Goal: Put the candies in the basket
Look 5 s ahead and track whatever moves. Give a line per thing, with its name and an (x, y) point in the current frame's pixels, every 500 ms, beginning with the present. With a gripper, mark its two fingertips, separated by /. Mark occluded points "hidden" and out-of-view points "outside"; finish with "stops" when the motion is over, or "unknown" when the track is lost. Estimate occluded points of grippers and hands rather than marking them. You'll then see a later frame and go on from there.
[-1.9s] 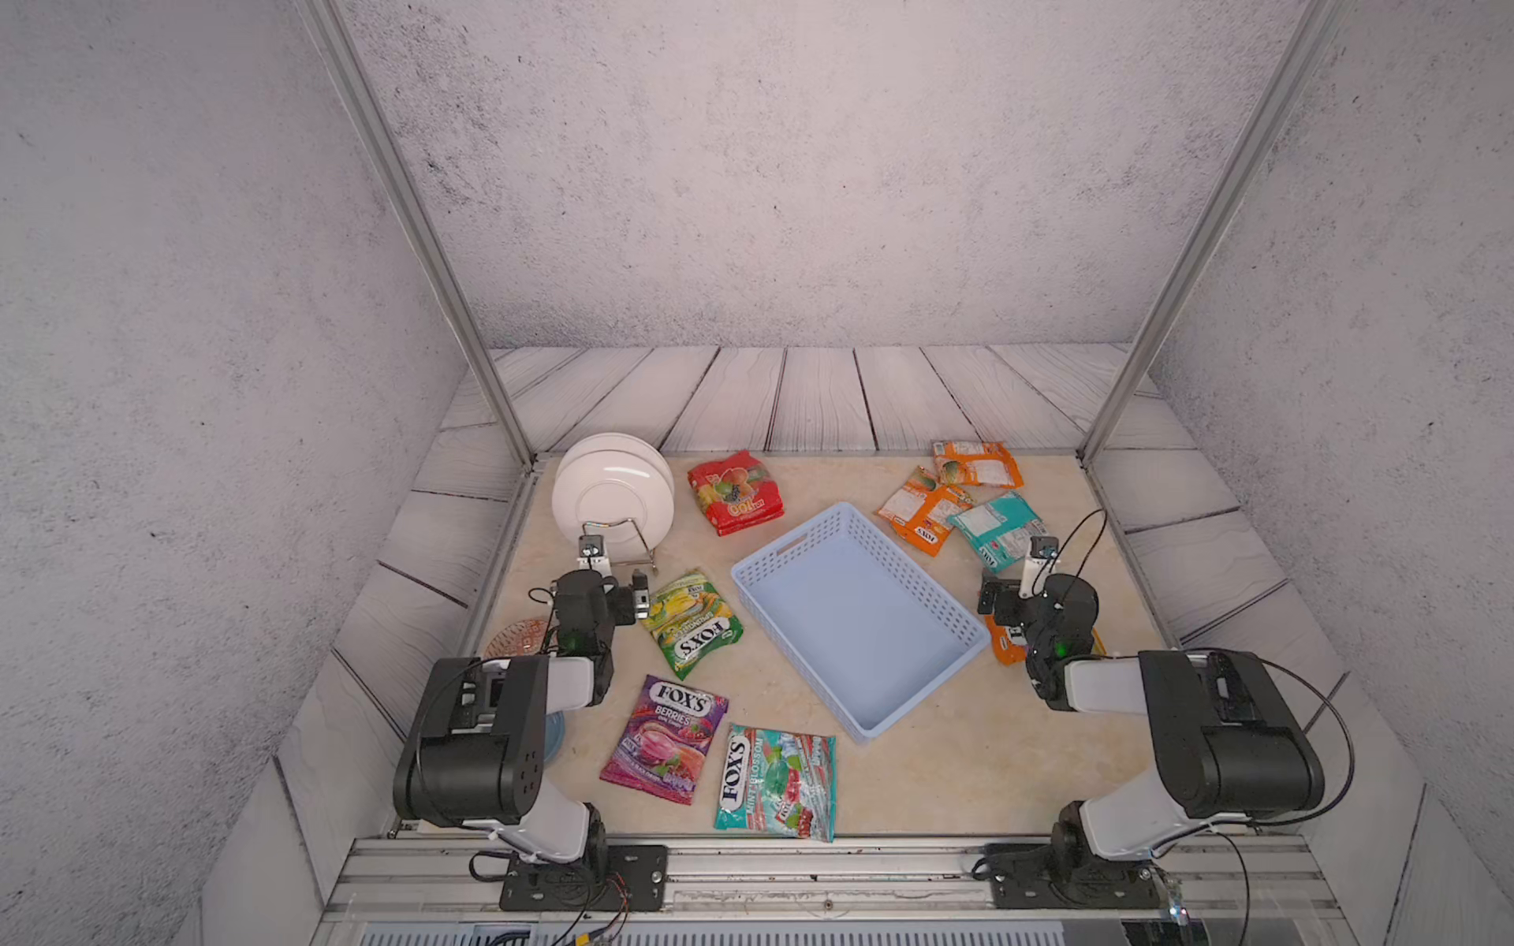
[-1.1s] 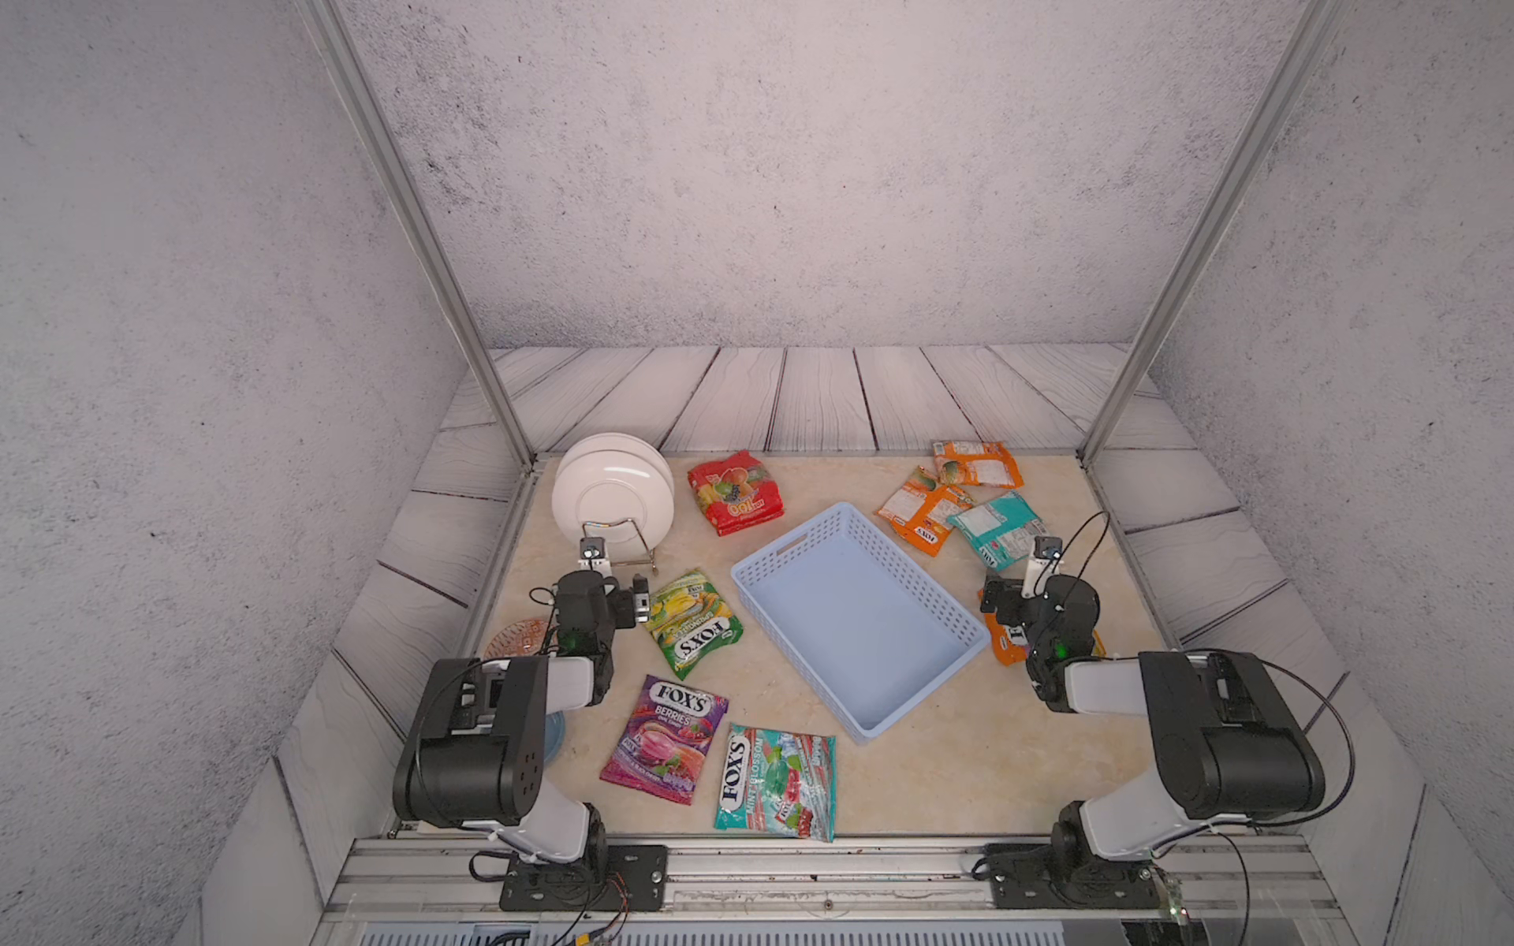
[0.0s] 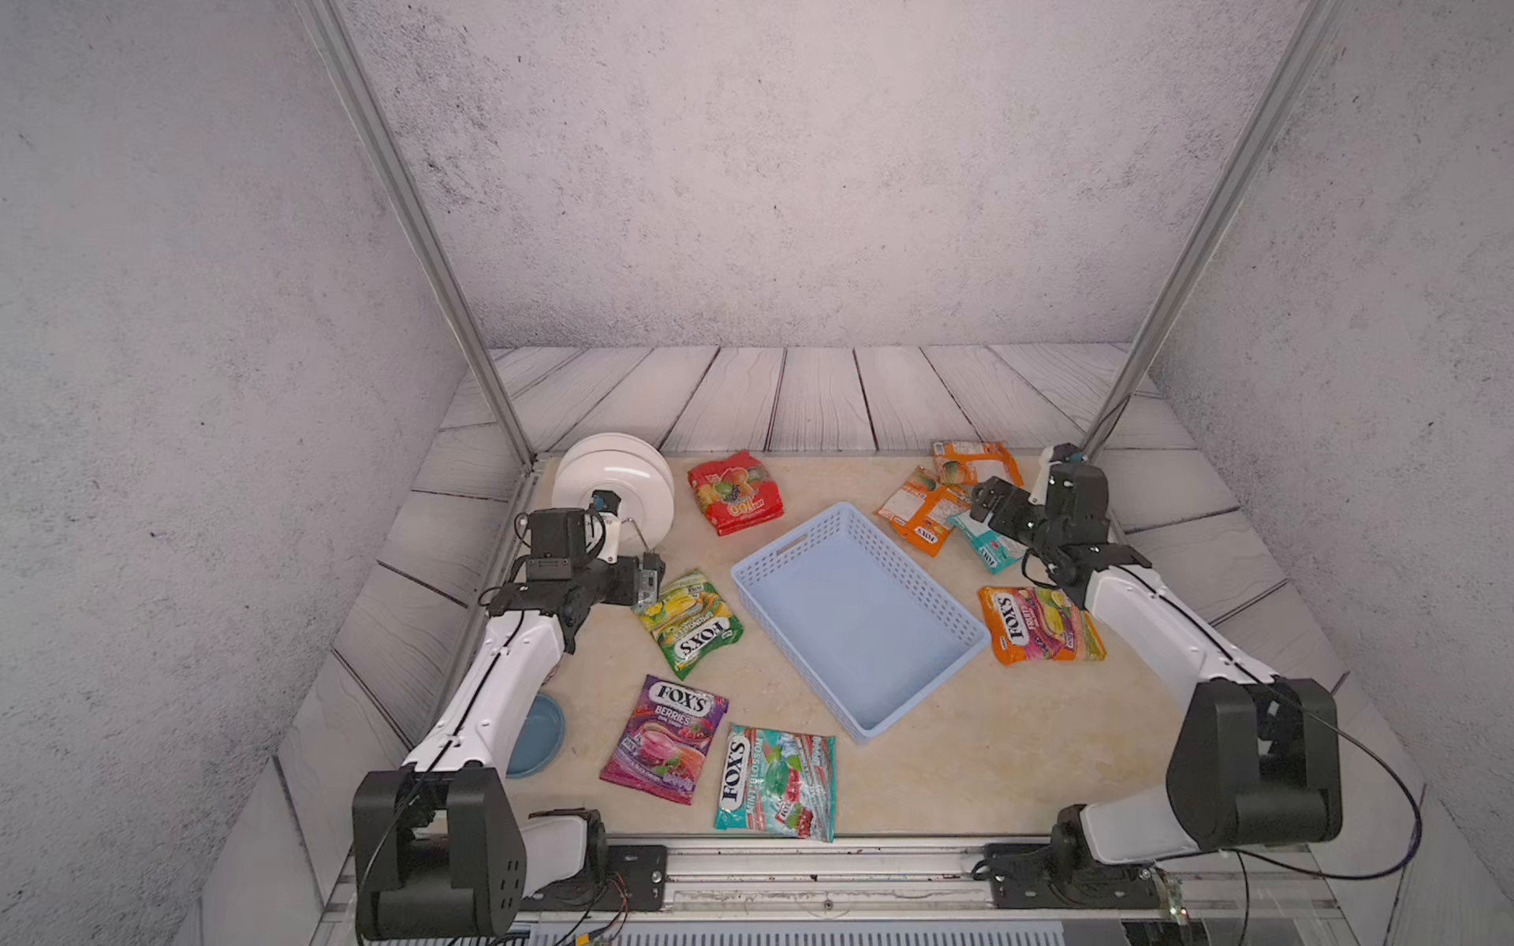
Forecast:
robot's left gripper: (605, 563)/(663, 568) (608, 566)/(665, 575) (609, 562)/(666, 573) (612, 562)/(668, 574) (633, 569)/(683, 589) (668, 588)/(709, 619) (710, 630)/(737, 679) (732, 678)/(749, 732) (743, 696)/(755, 746) (733, 702)/(734, 757) (739, 726)/(737, 748)
robot's right gripper: (973, 491)/(1022, 514) (902, 532)/(947, 539) (891, 560)/(923, 561) (905, 564)/(913, 564) (907, 570)/(911, 570) (906, 576)/(921, 578) (930, 570)/(960, 574) (959, 605)/(1011, 611) (964, 611)/(1024, 615) stops

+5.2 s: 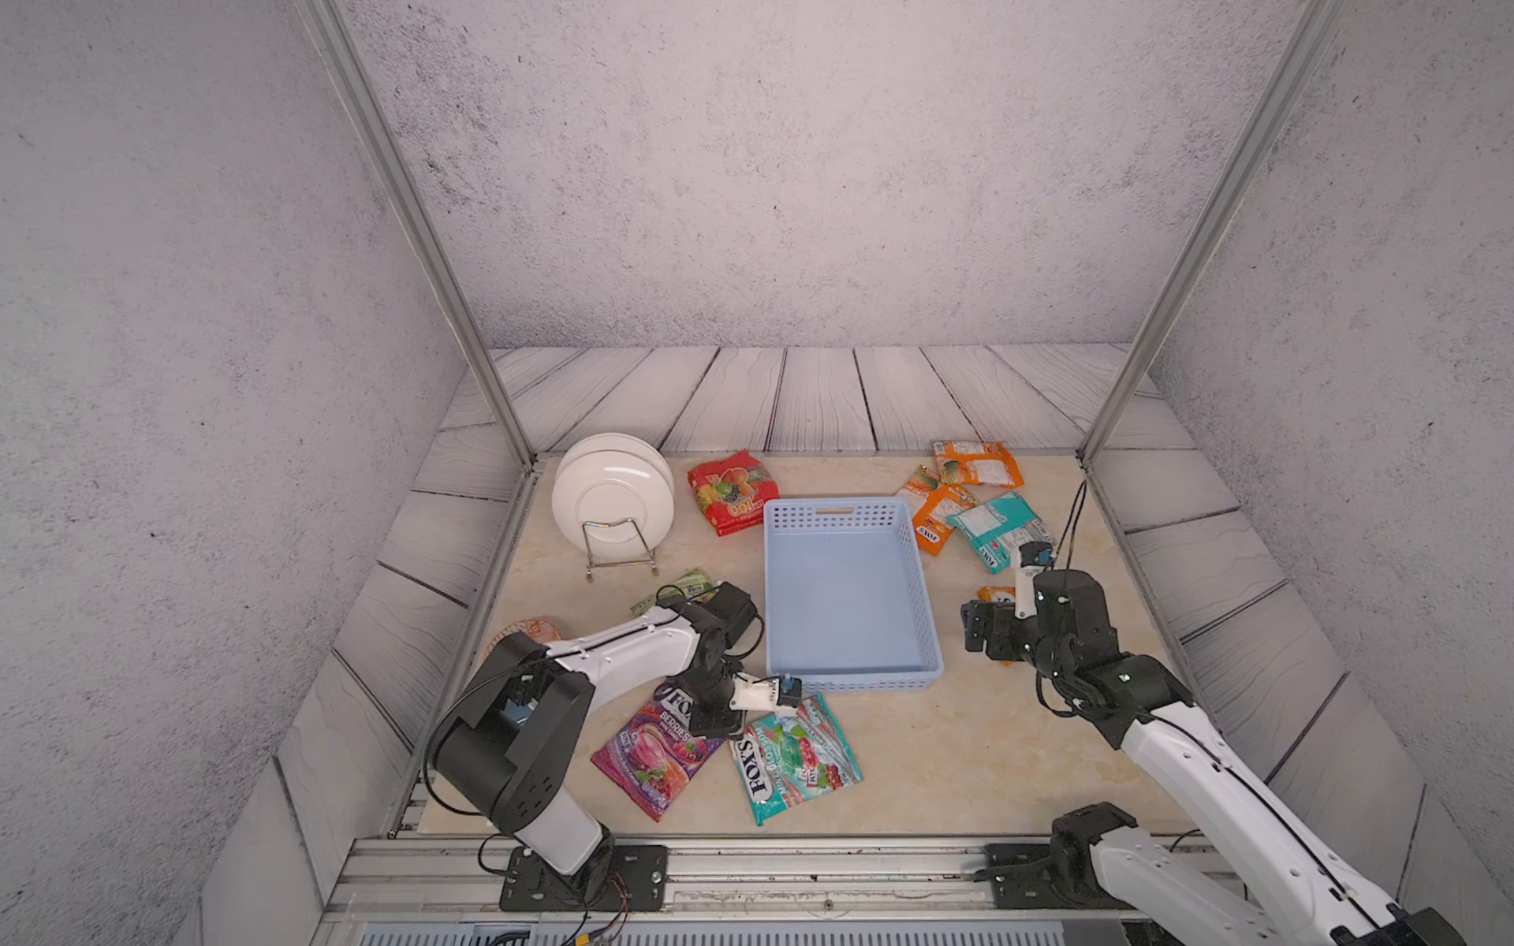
teal Fox's candy bag: (792, 754) (792, 757) (767, 735) (741, 713) (728, 714) (727, 714) (726, 714) (726, 713) (725, 710) (719, 703) (704, 682)
robot's left gripper: (739, 733)/(738, 738) (739, 732)/(738, 737) (747, 710)/(746, 715) (746, 683)/(745, 686) (741, 651)/(740, 653) (671, 565)/(690, 614) (603, 538)/(660, 568) (585, 533)/(647, 549) stops
robot's right gripper: (964, 610)/(1024, 612) (962, 610)/(1021, 613) (936, 609)/(980, 607) (903, 607)/(934, 597) (842, 642)/(865, 617) (775, 681)/(785, 635) (780, 750)/(770, 702) (775, 768)/(758, 727) (764, 764)/(749, 732) (750, 738)/(750, 738) (723, 709)/(723, 708)

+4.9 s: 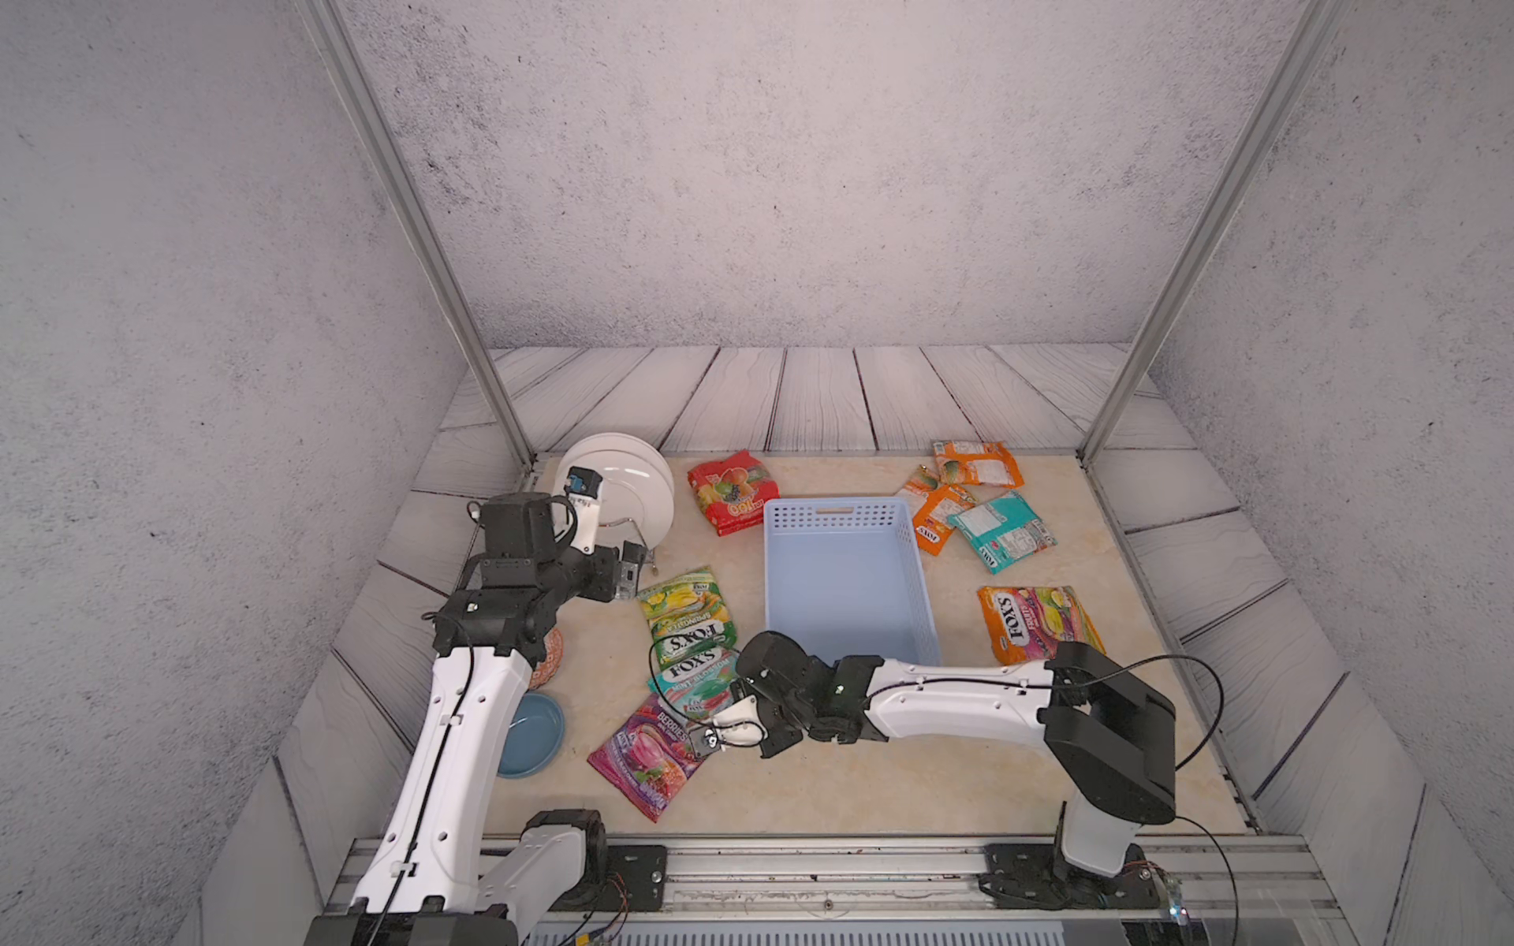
teal Fox's candy bag: (710, 686) (679, 665) (704, 569) (784, 530) (794, 536) (808, 547) (828, 561) (829, 567) (829, 569) (855, 584) (856, 584)
robot's left gripper: (579, 539)/(642, 552) (562, 539)/(630, 549) (544, 544)/(615, 551) (577, 566)/(642, 576) (586, 568)/(649, 578) stops
robot's right gripper: (731, 717)/(731, 716) (702, 640)/(702, 639) (717, 533)/(718, 532) (794, 503)/(795, 503) (800, 514)/(801, 513) (811, 521)/(811, 521) (842, 530)/(842, 530) (839, 531)/(840, 531) (809, 533)/(822, 532) (820, 579)/(848, 574) (837, 595)/(865, 589)

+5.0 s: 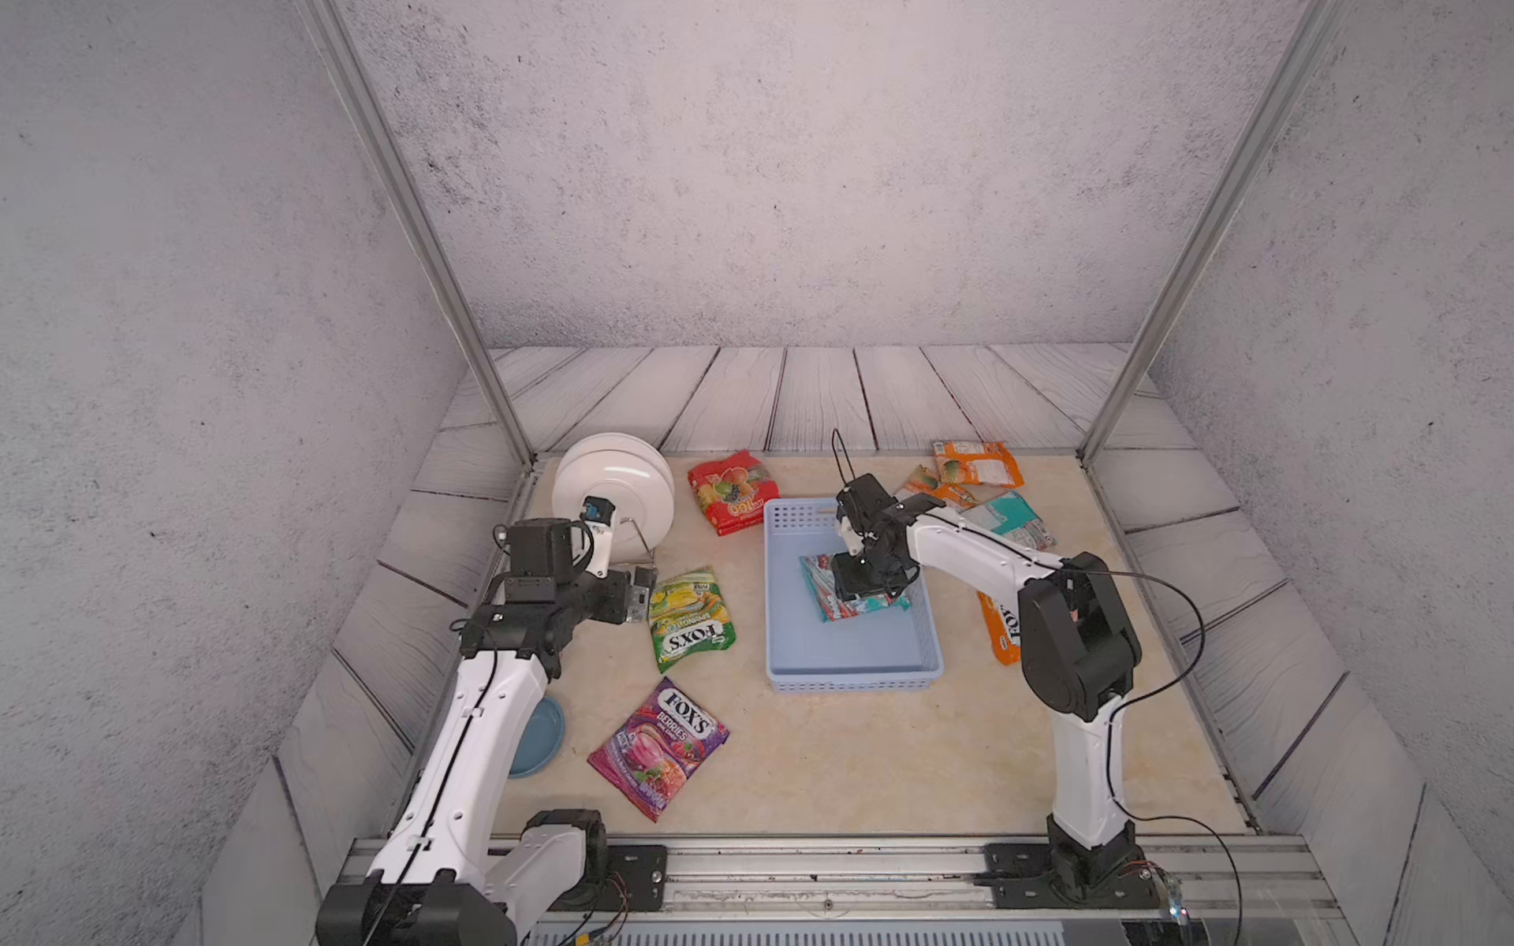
teal Fox's candy bag: (856, 584) (845, 575) (833, 572) (833, 570) (833, 570) (830, 569) (827, 567) stops
robot's left gripper: (591, 569)/(653, 580) (591, 569)/(653, 579) (591, 568)/(653, 579) (592, 568)/(654, 579) (594, 567)/(656, 579) (596, 567)/(658, 579) (596, 567)/(658, 579) (597, 567)/(659, 579) (609, 572)/(669, 582) (619, 596)/(676, 592) (625, 620)/(674, 606)
robot's right gripper: (837, 595)/(865, 589) (814, 583)/(835, 581) (796, 578)/(815, 575) (831, 584)/(863, 579) (839, 579)/(876, 575) (845, 580)/(867, 575) (842, 572)/(859, 568) (832, 568)/(847, 567) (849, 560)/(873, 558) (906, 565)/(943, 553) (932, 594)/(986, 573)

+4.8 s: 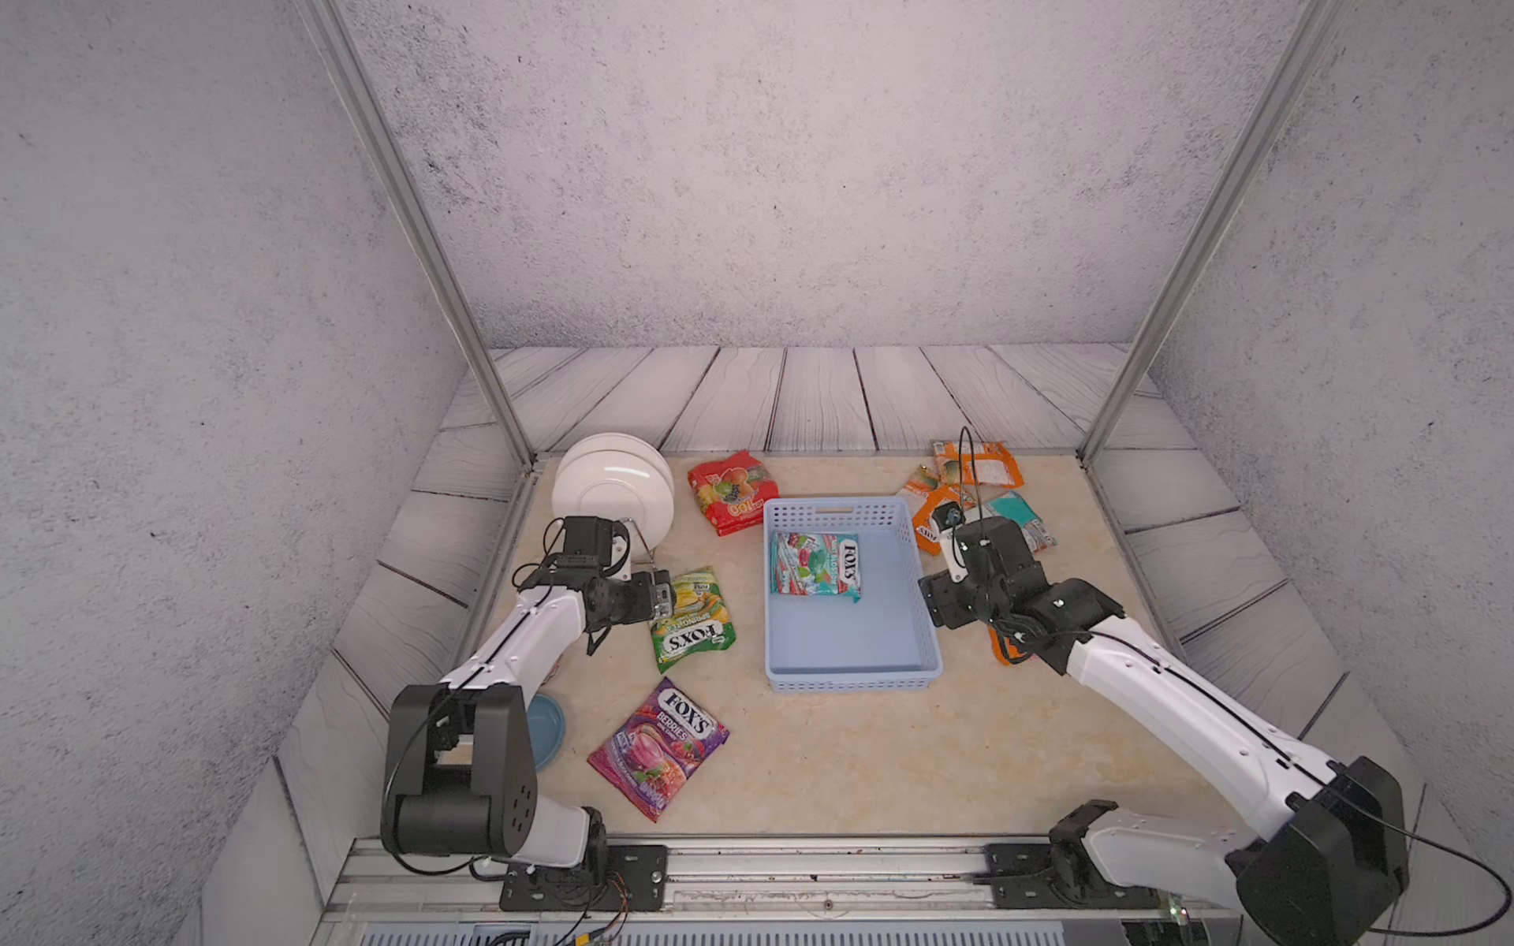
green Fox's candy bag: (688, 617) (688, 617) (691, 616) (697, 612) (706, 592) (716, 555) (760, 554) (809, 587) (821, 626) (824, 639) (824, 643)
robot's left gripper: (621, 610)/(674, 598) (632, 626)/(677, 611) (647, 625)/(676, 614) (661, 615)/(665, 614) (690, 579)/(694, 579) (699, 535)/(702, 538) (756, 516)/(758, 521) (815, 561)/(815, 566) (829, 600)/(828, 605) (835, 621)/(835, 625) (834, 604)/(836, 645)
robot's right gripper: (927, 586)/(975, 568) (941, 601)/(1001, 578) (946, 600)/(1011, 574) (949, 594)/(1014, 567) (955, 591)/(1022, 566) (962, 590)/(1030, 565) (967, 587)/(1036, 565) stops

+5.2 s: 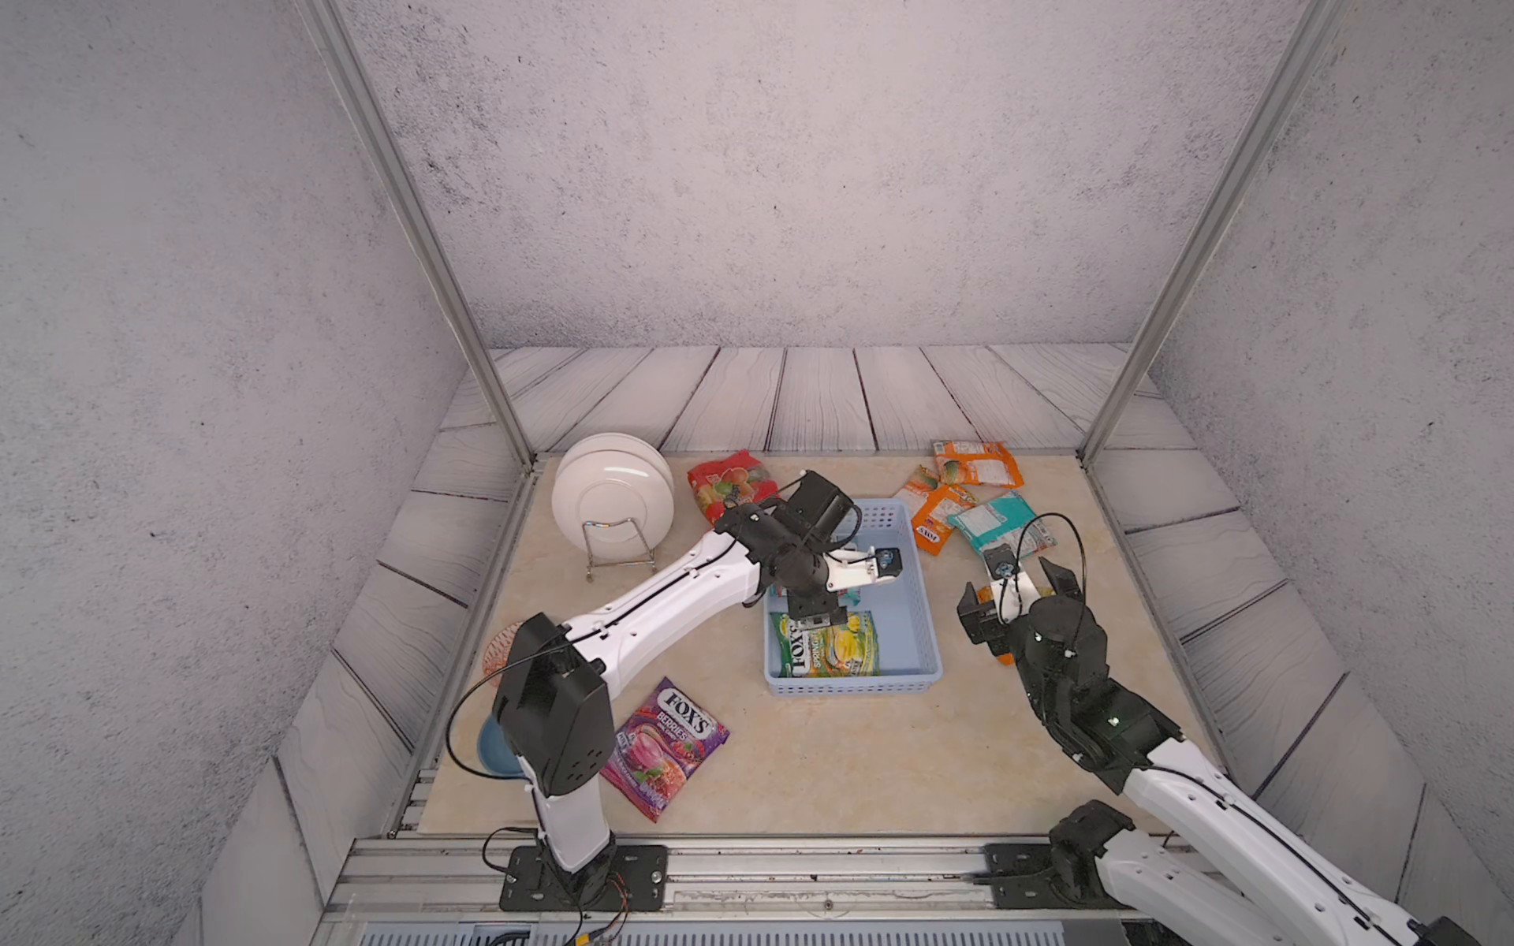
orange Fox's candy bag: (1041, 624) (1041, 624) (1041, 624) (1041, 624) (1041, 624) (1041, 624) (1043, 623) (1039, 605) (1023, 563) (968, 510) (898, 508)
robot's left gripper: (833, 570)/(839, 620) (778, 524)/(805, 582) (707, 508)/(753, 556) (667, 505)/(721, 540) stops
robot's right gripper: (972, 585)/(1041, 562) (964, 592)/(1030, 568) (960, 586)/(1025, 568) (972, 576)/(1033, 568) (992, 597)/(1041, 593) (982, 615)/(1025, 610) (993, 626)/(1017, 623) (1005, 618)/(1009, 618) (1000, 558)/(1005, 558) (966, 497)/(970, 498) (882, 494)/(886, 495)

